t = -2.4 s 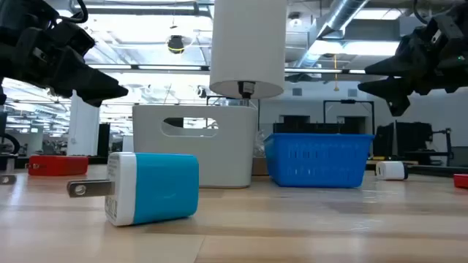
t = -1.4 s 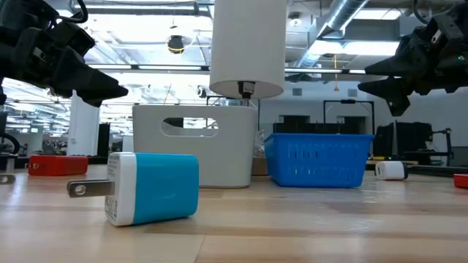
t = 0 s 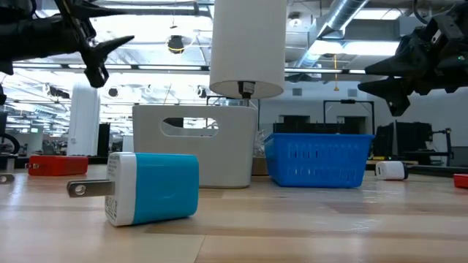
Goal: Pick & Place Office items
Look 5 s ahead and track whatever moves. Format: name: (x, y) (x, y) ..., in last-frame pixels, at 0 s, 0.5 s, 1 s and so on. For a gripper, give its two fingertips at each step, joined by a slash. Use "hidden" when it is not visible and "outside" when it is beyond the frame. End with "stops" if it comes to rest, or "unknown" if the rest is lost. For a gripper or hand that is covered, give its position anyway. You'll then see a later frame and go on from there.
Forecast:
red box: (467, 181) (467, 181) (467, 181) (467, 181) (467, 181) (467, 181) (467, 181) (467, 181) (467, 181) (467, 181) (462, 172)
robot's left gripper: (134, 38)/(127, 16) (137, 69)/(136, 46) (138, 76)/(138, 52) (135, 8)/outside outside stops
robot's right gripper: (365, 73)/(359, 87) (361, 53)/(356, 69) (365, 27)/(360, 46) outside outside (431, 22)/(466, 30) (457, 90)/outside (449, 139)/outside (464, 182)/outside (467, 192)/outside outside

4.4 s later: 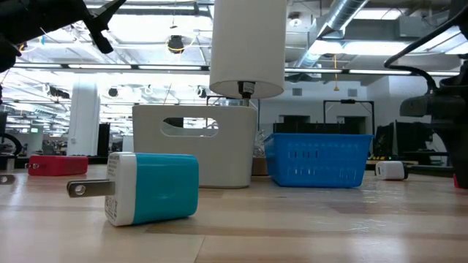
red box: (467, 181) (467, 181) (439, 134) (377, 120) (314, 106) (314, 133) (313, 159) (313, 175) stops
robot's right gripper: (466, 192)/outside outside (425, 131)/(458, 143) (343, 64)/(357, 81) (326, 84)/(322, 95) (326, 96)/(323, 103) outside outside outside outside outside

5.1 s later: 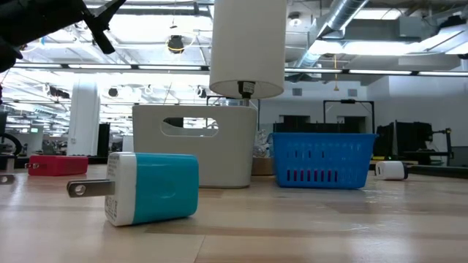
blue box: hidden hidden hidden hidden (388, 95) (333, 85) (324, 126) (317, 137) (319, 146) (320, 155) (320, 156)
robot's right gripper: outside outside outside outside (322, 72)/(324, 74) (317, 93)/(315, 95) (311, 138)/(309, 139) (305, 145)/(303, 146) (298, 142)/(294, 143) (306, 105)/(305, 110) (359, 103)/(371, 103)

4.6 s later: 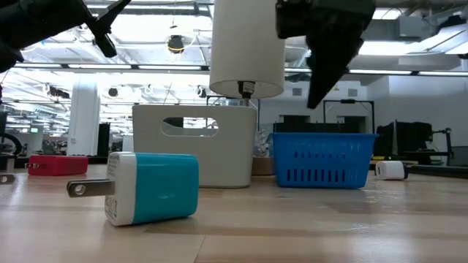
black box: (392, 167) (392, 167) (392, 167) (392, 167) (392, 167) (392, 167) (392, 167) (392, 167) (392, 167) (399, 135) (374, 81)
robot's right gripper: (315, 101)/(314, 106) (370, 104)/(387, 102) (391, 107)/(420, 102) (384, 130)/(412, 134) (370, 150)/(395, 152) (378, 161)/(405, 164) (377, 165)/(404, 167) (379, 177)/(406, 178) (384, 176)/(400, 176) (390, 140)/(405, 144) (380, 73)/(387, 89)

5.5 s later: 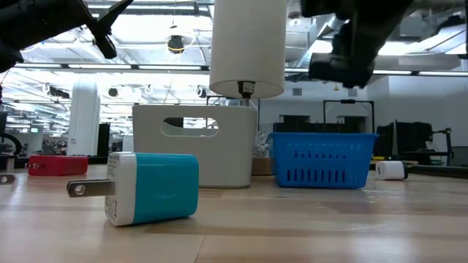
black box: (338, 72) (333, 95) (328, 118) (324, 138) (324, 143) stops
robot's left gripper: outside outside outside outside outside outside (165, 13)/outside (168, 66)/(177, 60) (172, 115)/(182, 111) (184, 123)/(202, 118) (179, 148)/(198, 146)
robot's right gripper: (356, 75)/(349, 87) (321, 114)/(316, 120) (332, 131)/(325, 135) (330, 129)/(322, 135) (335, 127)/(332, 135) (408, 65)/(402, 81) (437, 10)/(445, 27) outside/(445, 16) outside/(447, 0) outside/(438, 0) outside

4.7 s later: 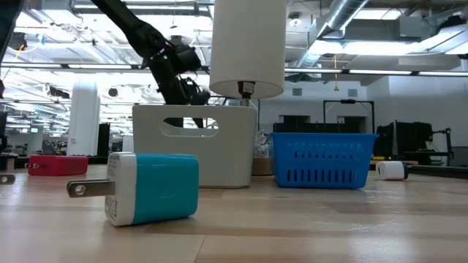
robot's left gripper: (182, 135)/(201, 131) (178, 154)/(197, 153) (179, 155)/(196, 154) (185, 146)/(201, 145) (183, 167)/(199, 167) (184, 167)/(200, 167) (187, 166)/(195, 167) (179, 146)/(187, 146) (150, 126)/(159, 124) (148, 122)/(157, 116) (147, 112)/(154, 103)

